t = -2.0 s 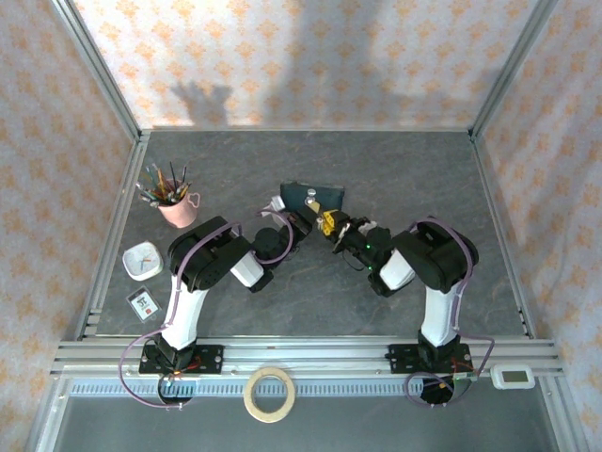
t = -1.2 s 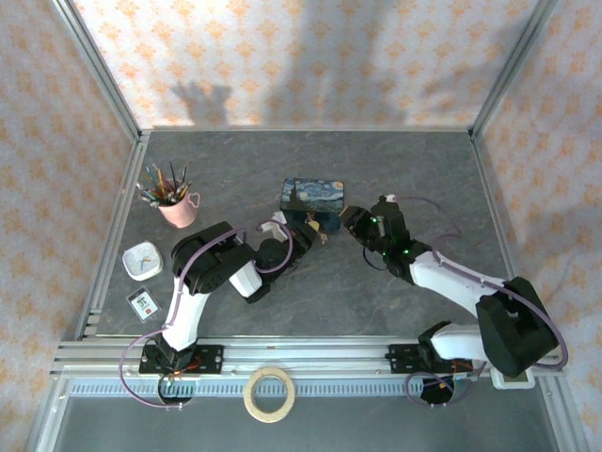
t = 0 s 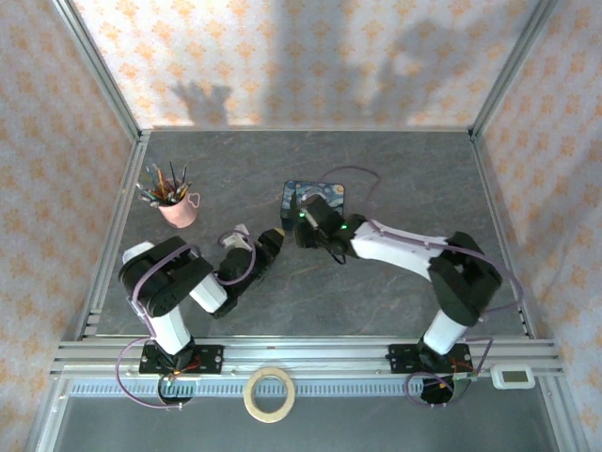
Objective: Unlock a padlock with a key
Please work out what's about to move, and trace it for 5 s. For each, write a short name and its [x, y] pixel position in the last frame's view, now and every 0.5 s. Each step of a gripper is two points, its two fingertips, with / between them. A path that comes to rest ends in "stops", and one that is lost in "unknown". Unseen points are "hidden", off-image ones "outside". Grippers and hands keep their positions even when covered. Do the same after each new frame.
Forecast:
blue Starry Night tin box: [313, 206] [313, 206] [313, 206] [316, 198] [315, 200] [310, 196] [303, 194] stops
silver keys on a ring: hidden hidden hidden hidden [315, 240] [306, 233] stops
robot's left gripper: [283, 240]/[288, 231] [263, 205]/[270, 197] [267, 203]/[275, 195] [268, 203]/[275, 195] [276, 210]/[282, 203] [286, 204]/[292, 198] [287, 204]/[293, 197] [294, 219]/[299, 214] [294, 216]/[297, 213] [300, 209]/[300, 209] [300, 210]/[300, 210]
robot's right gripper: [296, 237]/[311, 229] [306, 249]/[318, 237] [311, 244]/[318, 237] [312, 238]/[313, 236] [312, 237]/[313, 236] [304, 228]/[305, 227] [297, 229]/[297, 228] [293, 228]/[294, 227] [293, 228]/[293, 227] [293, 227]/[294, 226] [297, 220]/[309, 210]

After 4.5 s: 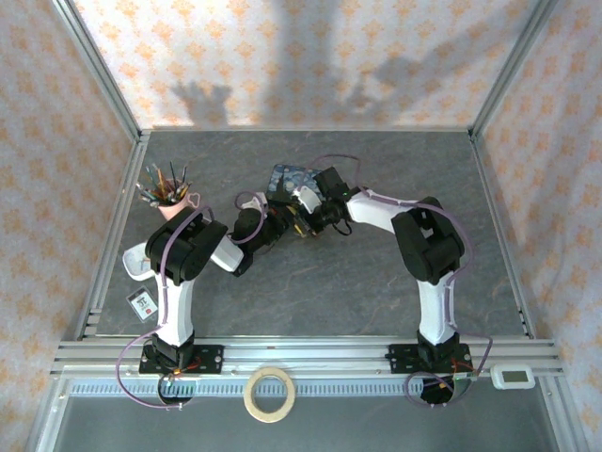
small dark padlock: [294, 215] [295, 215] [295, 216] [291, 217] [284, 220] [281, 220] [288, 249] [299, 263] [303, 265] stops
silver keys on a ring: [303, 231] [303, 232] [303, 233] [299, 232] [291, 229] [291, 230] [292, 262] [294, 276] stops
robot's left gripper: [300, 209]/[300, 209] [300, 210]/[300, 210] [300, 211]/[300, 211] [295, 210]/[295, 210] [285, 207]/[285, 207] [283, 207]/[283, 207] [294, 236]/[294, 236] [308, 251]/[308, 251] [297, 236]/[314, 234] [212, 184]/[238, 179] [175, 202]/[205, 195]
robot's right gripper: [293, 228]/[294, 226] [297, 219]/[310, 210] [307, 190]/[327, 189] [309, 190]/[325, 192] [316, 190]/[331, 192] [320, 183]/[345, 186] [339, 179]/[371, 180] [345, 190]/[377, 190] [362, 193]/[395, 193] [397, 202]/[431, 205] [405, 203]/[439, 207]

